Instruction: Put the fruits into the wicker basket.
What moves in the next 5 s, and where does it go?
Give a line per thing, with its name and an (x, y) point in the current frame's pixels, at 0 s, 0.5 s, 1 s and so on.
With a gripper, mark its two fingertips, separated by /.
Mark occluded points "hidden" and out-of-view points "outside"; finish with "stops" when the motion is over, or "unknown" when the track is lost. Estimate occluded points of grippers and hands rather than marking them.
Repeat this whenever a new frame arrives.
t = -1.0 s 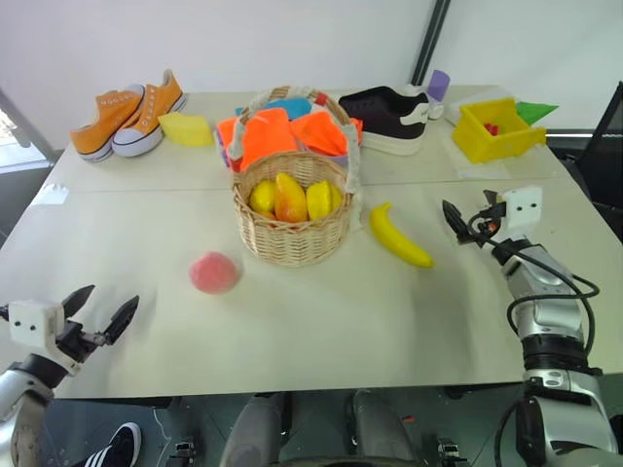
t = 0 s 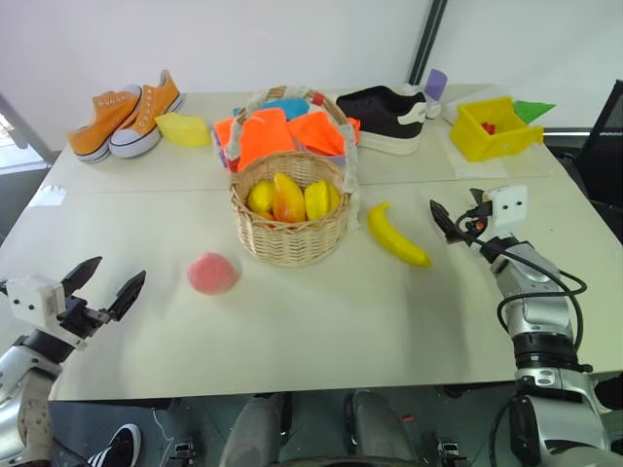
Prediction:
yellow banana: (396, 237) (396, 237) (396, 237) (414, 224) (398, 212) (339, 206) (296, 186) (275, 193) (270, 204) stops
left gripper: (102, 257)/(146, 270) (154, 233)/(189, 269) (203, 248)/(230, 289) (199, 251)/(227, 289) (184, 241)/(214, 274) (181, 241)/(213, 274) (179, 243)/(212, 274) (181, 245)/(216, 270) (185, 248)/(222, 264) (218, 252)/(248, 268) (202, 255)/(236, 273)
right gripper: (430, 200)/(470, 189) (393, 233)/(425, 214) (383, 249)/(407, 233) (408, 242)/(424, 231) (393, 250)/(419, 237) (340, 240)/(361, 223) (293, 214)/(315, 196) (311, 242)/(332, 214) (365, 292)/(377, 252) (359, 289)/(372, 248) (361, 277)/(376, 238)

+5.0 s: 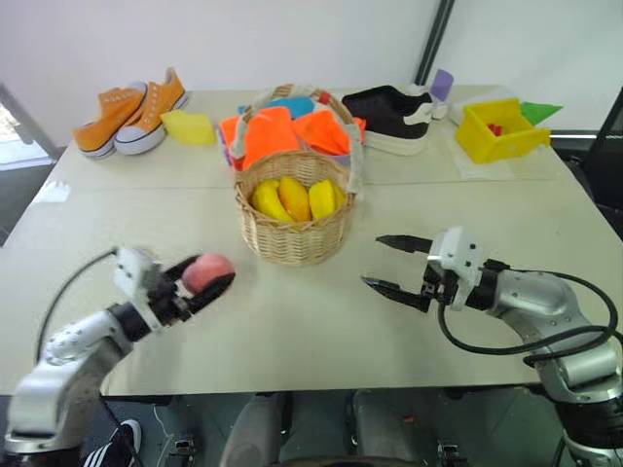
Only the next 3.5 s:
yellow banana: (270, 204) (270, 204) (270, 204) (271, 205) (274, 206) (382, 197) (464, 204) (466, 198)
pink peach: (207, 274) (252, 248) (296, 221) (311, 210) (317, 210) (431, 209) (514, 223) (516, 218)
wicker basket: (292, 195) (292, 195) (292, 195) (293, 195) (296, 196) (414, 190) (500, 200) (500, 196)
left gripper: (202, 255)/(236, 273) (215, 230)/(249, 253) (227, 205)/(262, 233) (185, 233)/(217, 262) (147, 250)/(181, 276) (194, 223)/(223, 254) (244, 225)/(266, 259) (247, 227)/(268, 261)
right gripper: (361, 277)/(376, 238) (357, 239)/(379, 207) (353, 200)/(382, 176) (349, 172)/(376, 161) (345, 163)/(356, 161) (470, 166)/(481, 165) (567, 188)/(576, 189) (560, 213)/(613, 229)

